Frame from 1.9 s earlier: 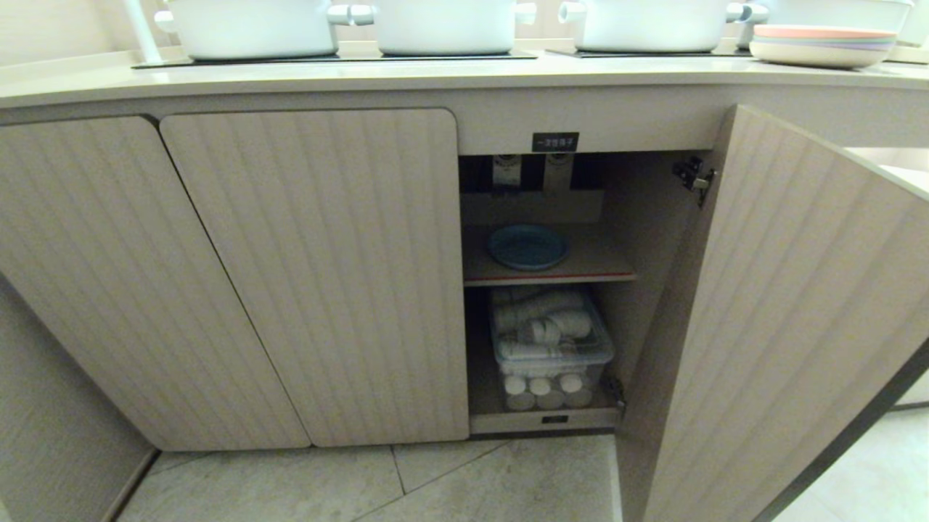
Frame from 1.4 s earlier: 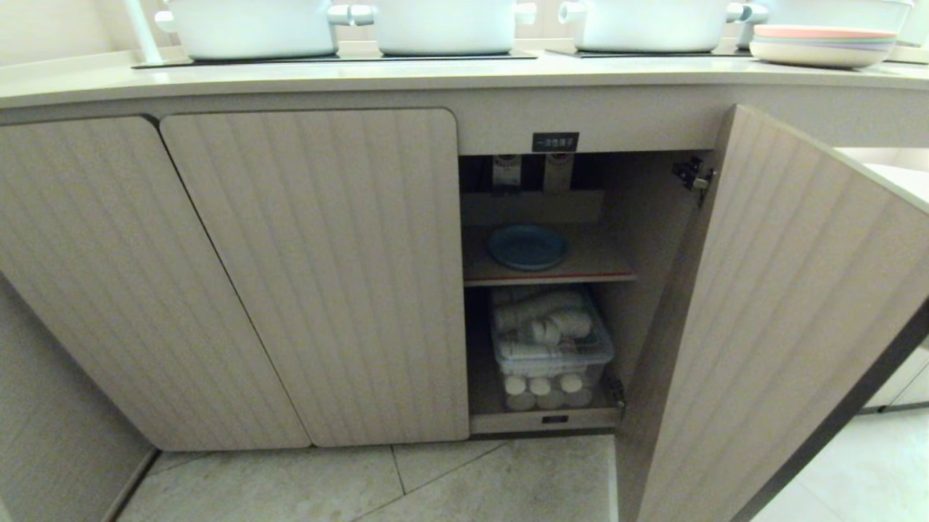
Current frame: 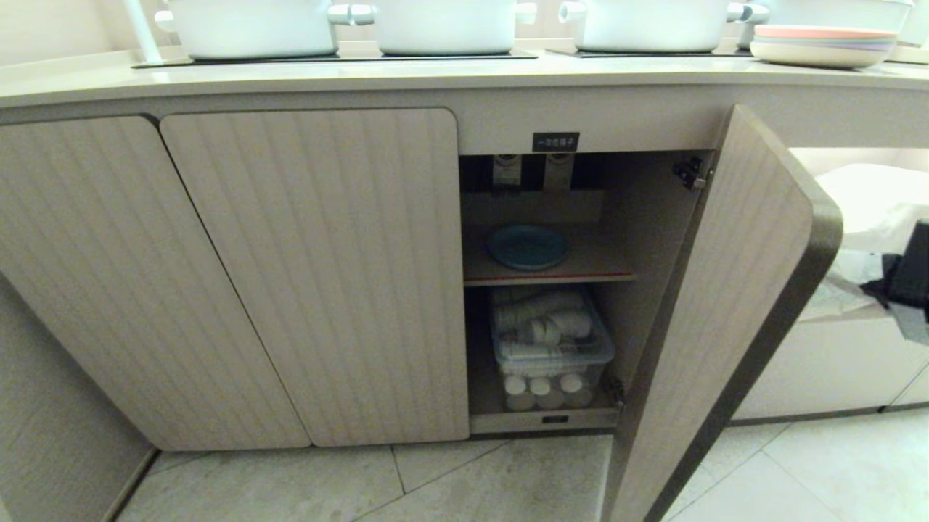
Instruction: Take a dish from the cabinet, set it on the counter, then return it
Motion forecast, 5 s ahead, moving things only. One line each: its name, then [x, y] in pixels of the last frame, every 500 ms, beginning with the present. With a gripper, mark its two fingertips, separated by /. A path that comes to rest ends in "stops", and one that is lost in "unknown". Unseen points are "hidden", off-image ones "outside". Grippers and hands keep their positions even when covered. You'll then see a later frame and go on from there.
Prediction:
ribbed beige cabinet door: [723, 306] [680, 302] [639, 299] [613, 290] [596, 281] [587, 273] [584, 266] [584, 261] stops
robot's right gripper: [772, 260]/[773, 262] [714, 248]/[716, 250] [671, 232]/[672, 233] [648, 221]/[649, 222] [637, 203]/[639, 204] [633, 185]/[635, 186] [634, 174]/[636, 175] [636, 155]/[638, 156] [636, 154]/[638, 155] [647, 168]/[649, 168] [678, 200]/[681, 200]

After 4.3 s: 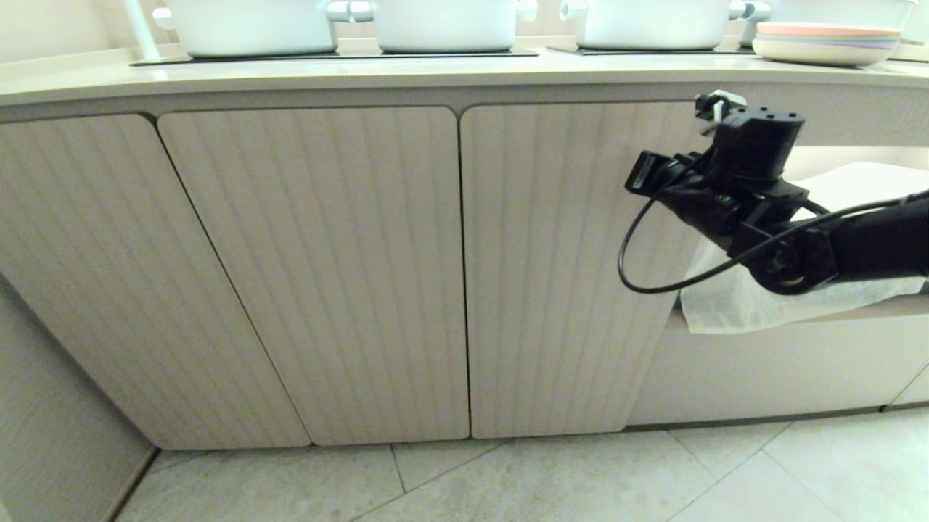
robot's right gripper: [641, 162]/[643, 162] [665, 186]/[668, 186] [711, 227]/[714, 227] [775, 300]/[778, 300] [841, 409]/[844, 408] [926, 490]/outside outside outside outside stops

